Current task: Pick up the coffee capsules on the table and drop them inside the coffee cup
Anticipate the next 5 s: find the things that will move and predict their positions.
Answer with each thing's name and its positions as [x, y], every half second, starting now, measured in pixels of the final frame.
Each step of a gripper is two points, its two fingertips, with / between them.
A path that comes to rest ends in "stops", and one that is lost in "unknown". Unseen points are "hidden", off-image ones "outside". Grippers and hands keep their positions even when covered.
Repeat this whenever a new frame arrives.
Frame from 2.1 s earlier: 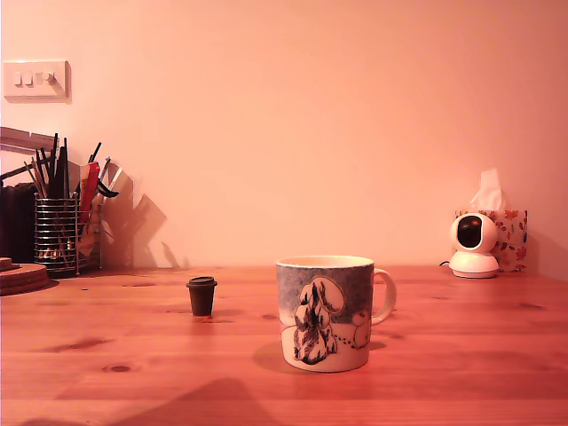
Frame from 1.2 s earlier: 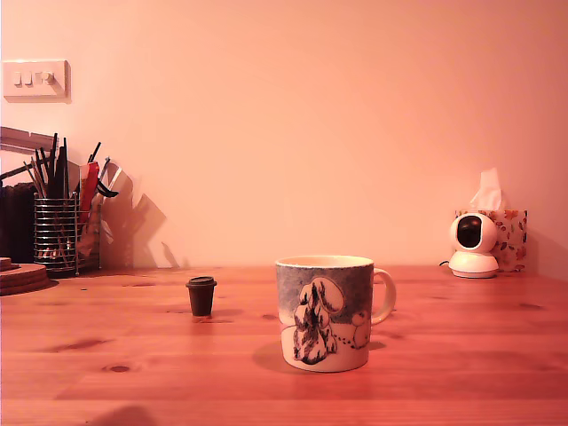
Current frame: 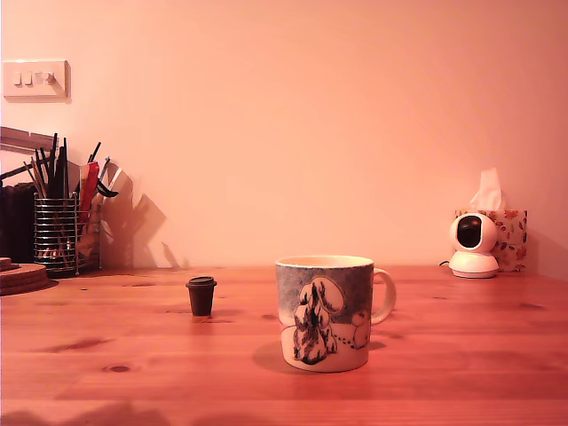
gripper: outside outside/[16, 239] [68, 222]/[90, 218] [111, 261]/[131, 260] [130, 285]/[150, 287] [134, 295]/[156, 297] [170, 294]/[192, 296] [187, 289]/[210, 289] [210, 295]/[232, 296] [207, 303]/[229, 304] [209, 304]/[226, 304]

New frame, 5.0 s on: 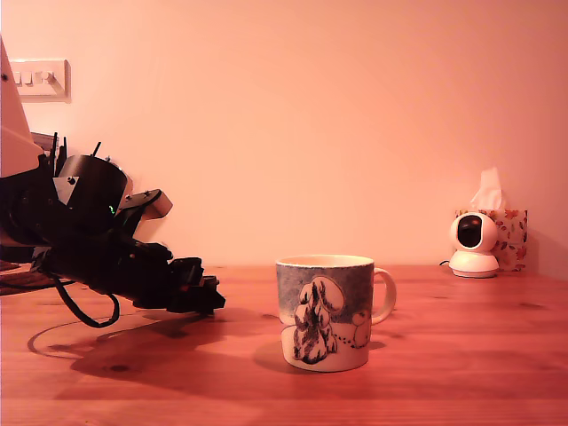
small black cup-shaped coffee capsule: [205, 295] [205, 296] [201, 236] [197, 211] [193, 188] [184, 188] [168, 173] [181, 168] [193, 163] [208, 157] [233, 150]
gripper: [209, 304]/[226, 304] [213, 305]/[224, 305] [209, 247]/[219, 247] [198, 211]/[206, 210] [202, 208]/[209, 206] [193, 209]/[199, 207] [177, 192]/[183, 191] [180, 190]/[187, 188] [187, 187]/[193, 185] [220, 177]/[226, 174] [247, 172]/[252, 168]

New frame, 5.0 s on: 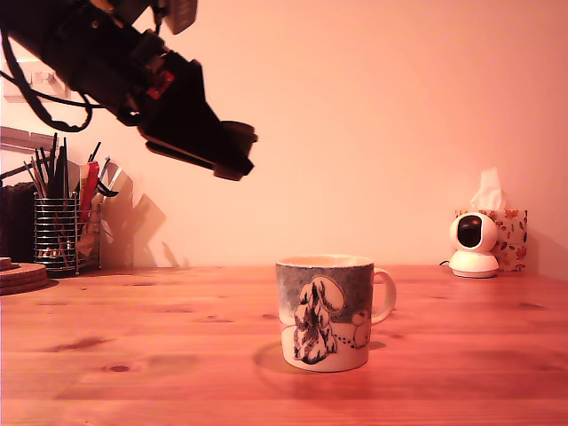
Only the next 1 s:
gripper: [247, 172]/[252, 168] [258, 173]/[264, 169] [249, 181]/[259, 174]

